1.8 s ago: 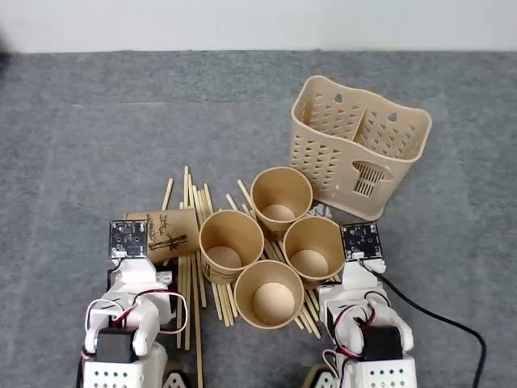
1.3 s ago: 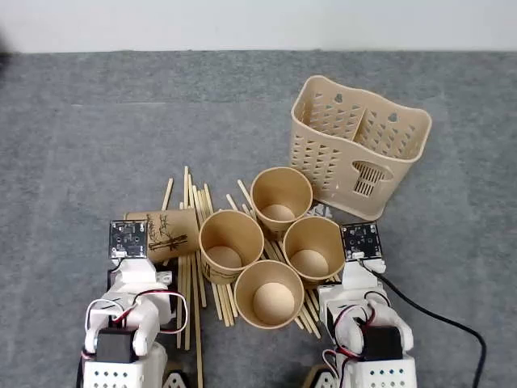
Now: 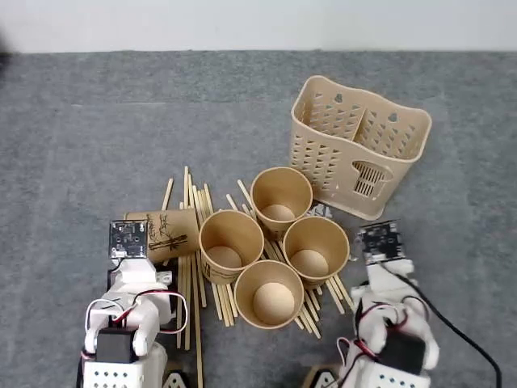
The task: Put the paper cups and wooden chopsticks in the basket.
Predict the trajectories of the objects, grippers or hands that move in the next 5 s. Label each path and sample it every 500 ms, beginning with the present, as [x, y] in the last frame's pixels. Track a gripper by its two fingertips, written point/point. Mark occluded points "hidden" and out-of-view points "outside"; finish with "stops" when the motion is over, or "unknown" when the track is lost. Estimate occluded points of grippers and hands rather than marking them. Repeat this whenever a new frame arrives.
brown paper cup: [314, 251] [314, 251] [314, 251] [311, 252] [303, 253] [312, 229] [339, 149] [369, 112] [381, 121] [383, 129] [386, 137]
brown paper cup: [270, 295] [270, 295] [270, 295] [268, 305] [263, 328] [272, 352] [277, 361] stops
right gripper: [373, 271]/[381, 272] [395, 250]/[406, 252] [361, 253]/[382, 254] [330, 255]/[355, 253] [327, 255]/[343, 254] [340, 229]/[349, 230] [371, 152]/[380, 152] [394, 122]/[405, 124] [375, 143]/[390, 144] [335, 166]/[357, 164] [296, 189]/[323, 184]

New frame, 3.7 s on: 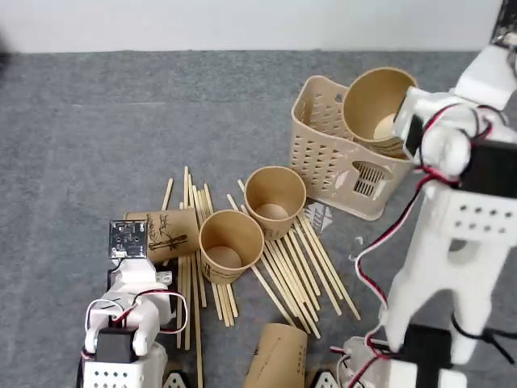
brown paper cup: [380, 116] [382, 124] [384, 132] [386, 139] stops
brown paper cup: [275, 201] [275, 201] [275, 201] [275, 201] [269, 205] [266, 184] [328, 119] [389, 112] [398, 117] hidden hidden
brown paper cup: [230, 246] [230, 246] [230, 246] [230, 246] [226, 261] [222, 290] [225, 300] stops
right gripper: [399, 129]/[410, 132] [359, 152]/[377, 152] [319, 176]/[343, 172] [286, 197]/[314, 191] [281, 206]/[302, 201] [292, 184]/[302, 183] [355, 133]/[364, 133] [411, 128]/[420, 131] [413, 133]/[429, 137] [388, 129]/[414, 133] [323, 193]/[349, 188]

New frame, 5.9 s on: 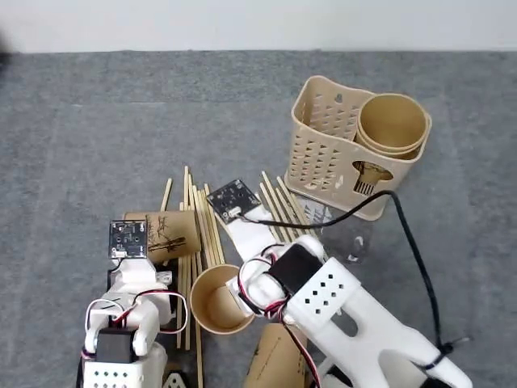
brown paper cup: [225, 300] [226, 308] [223, 266] [301, 184] [384, 115] [403, 119] [392, 127] stops
brown paper cup with bamboo print: [161, 237] [161, 237] [161, 237] [161, 237] [161, 237] [161, 237] [162, 241] [168, 260] [175, 279] [184, 299] [197, 322]
left gripper: [136, 260]/[144, 260] [136, 260]/[144, 260] [139, 260]/[147, 260] [141, 260]/[149, 260] [141, 260]/[149, 260] [141, 260]/[149, 260] [138, 258]/[146, 258] [124, 246]/[131, 247] [109, 234]/[117, 236] [97, 232]/[105, 235] [88, 245]/[95, 248]
right gripper: [239, 304]/[260, 287] [245, 300]/[253, 293] [247, 256]/[255, 250] [329, 178]/[338, 176] [412, 115]/[423, 117] [422, 129]/[434, 132] [397, 123]/[425, 129] [387, 126]/[415, 129] [376, 128]/[404, 129] [356, 148]/[383, 146] [321, 196]/[347, 188]

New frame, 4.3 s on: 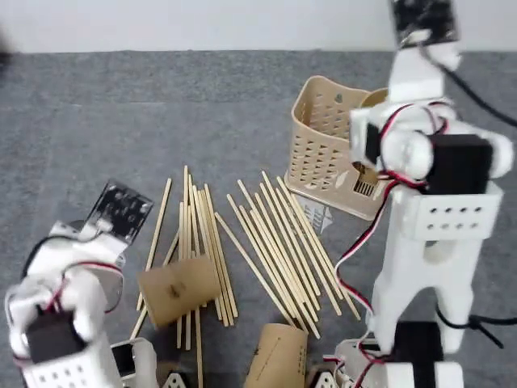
brown paper cup: [277, 361] [278, 361] [279, 361] [279, 361] hidden hidden hidden [280, 361] [284, 362] [288, 362] [291, 362]
brown paper cup with bamboo print: [179, 290] [192, 313] [205, 335] [216, 353] [216, 353] [216, 353] [216, 353] [216, 353] hidden hidden hidden
left gripper: [101, 226]/[108, 230] [92, 239]/[99, 243] [83, 252]/[90, 256] [74, 265]/[80, 268] [62, 274]/[70, 276] [53, 282]/[61, 283] [60, 279]/[68, 280] [104, 270]/[111, 276] [150, 293]/[155, 306] [196, 317]/[198, 336] [234, 335]/[234, 364]
right gripper: [370, 129]/[398, 129] [335, 177]/[361, 171] [300, 225]/[324, 213] [268, 273]/[289, 256] [245, 326]/[260, 302] [227, 368]/[237, 340] [235, 357]/[246, 331] [273, 309]/[288, 291] [323, 278]/[335, 267] [373, 247]/[382, 243] [414, 221]/[421, 223]

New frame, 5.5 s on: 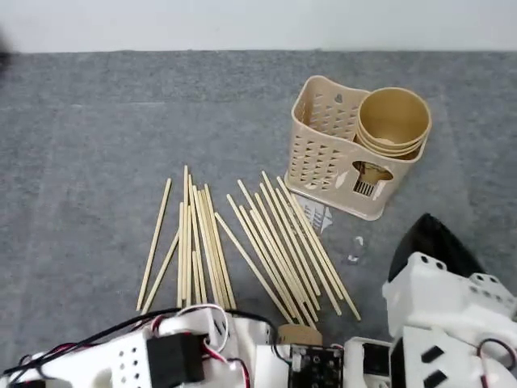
brown paper cup: [296, 361] [297, 361] [297, 341] [297, 320] [297, 286] [298, 196] [348, 157] [397, 118] [416, 107] [410, 111] [396, 111]
left gripper: [258, 344]/[257, 385] [276, 356]/[273, 386] [278, 328]/[278, 350] [280, 301]/[282, 314] [279, 259]/[285, 265] [271, 162]/[279, 169] [323, 131]/[330, 138] [374, 100]/[381, 106] [401, 85]/[408, 91] [404, 79]/[412, 85] [379, 65]/[400, 78]
right gripper: [425, 213]/[431, 215] [433, 199]/[439, 200] [433, 199]/[439, 200] [433, 199]/[439, 200] [429, 200]/[435, 202] [408, 207]/[415, 209] [404, 221]/[412, 223] [401, 235]/[408, 237] [399, 241]/[407, 242] stops

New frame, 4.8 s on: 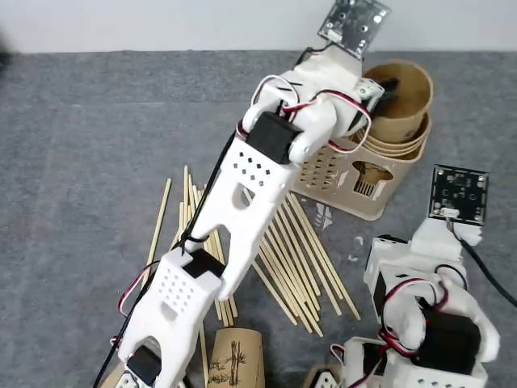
brown paper cup: [397, 103] [393, 122] stops
left gripper: [388, 75]/[398, 82] [365, 50]/[403, 74] [254, 39]/[289, 55] [159, 103]/[188, 111] [64, 167]/[86, 167] [40, 192]/[60, 190] [34, 209]/[53, 205] [32, 212]/[52, 209] stops
right gripper: [399, 241]/[407, 242] [399, 241]/[407, 242] [399, 241]/[407, 242] [332, 285]/[339, 281] [265, 329]/[271, 320] [241, 353]/[246, 341] [229, 373]/[233, 359] [228, 380]/[231, 369] [238, 353]/[242, 344] [246, 323]/[251, 315] [255, 292]/[261, 286]

